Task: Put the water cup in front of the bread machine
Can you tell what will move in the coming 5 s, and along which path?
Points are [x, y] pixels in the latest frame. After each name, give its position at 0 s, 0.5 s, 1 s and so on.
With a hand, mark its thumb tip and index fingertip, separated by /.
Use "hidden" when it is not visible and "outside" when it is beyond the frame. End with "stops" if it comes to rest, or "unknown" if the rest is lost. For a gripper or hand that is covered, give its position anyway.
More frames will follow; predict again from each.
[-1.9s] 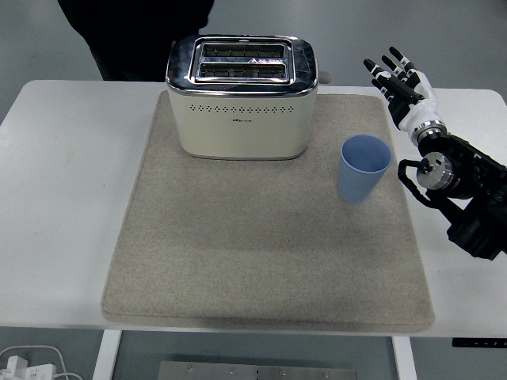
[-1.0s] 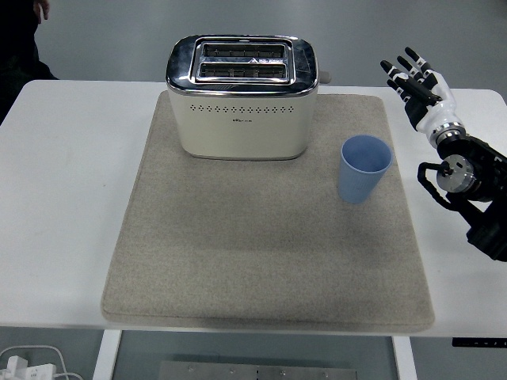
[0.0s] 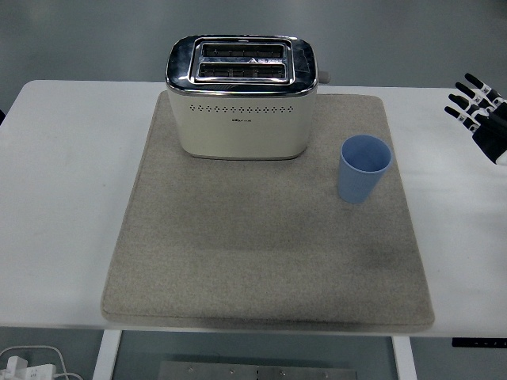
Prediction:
blue plastic cup: [364, 167] [364, 167] [364, 167] [364, 167] [364, 167] [364, 167] [363, 167] [362, 167] [361, 168] [353, 160] [312, 160]
right five-fingered robot hand: [476, 117]/[467, 75] [480, 158]/[462, 104] [433, 174]/[432, 127] [400, 189]/[402, 142] [376, 190]/[379, 140] [363, 184]/[368, 133] [352, 184]/[365, 142] [346, 185]/[363, 148] [346, 184]/[363, 149] [336, 176]/[354, 140] [297, 176]/[314, 138]

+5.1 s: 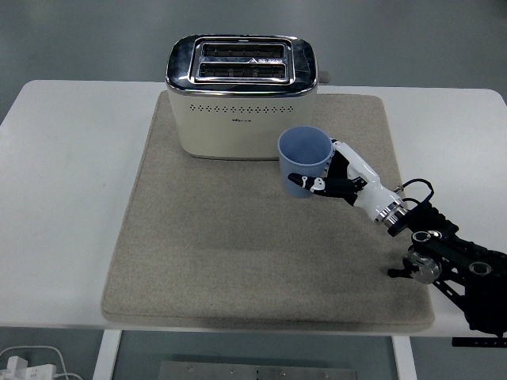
blue plastic cup: [304, 160] [271, 158] [242, 161] [239, 162] [243, 164] [247, 168] [250, 171] [248, 173] [247, 174] [258, 173] [263, 169]
right five-fingered robot hand: [289, 177]/[306, 138] [256, 175]/[272, 135] [227, 178]/[241, 137] [224, 178]/[237, 137] [228, 179]/[241, 138] [231, 184]/[243, 138] [230, 183]/[242, 133] [228, 185]/[239, 134] [228, 189]/[239, 136] [246, 192]/[261, 145] [260, 190]/[272, 139]

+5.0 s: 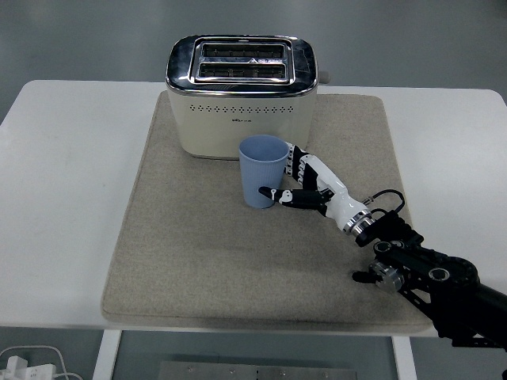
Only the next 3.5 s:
right five-fingered robot hand: [260, 190]/[272, 139] [262, 186]/[273, 135] [276, 190]/[286, 139] [289, 189]/[299, 138] [318, 179]/[328, 130] [348, 137]/[362, 97] [361, 106]/[378, 80] [365, 94]/[379, 74]

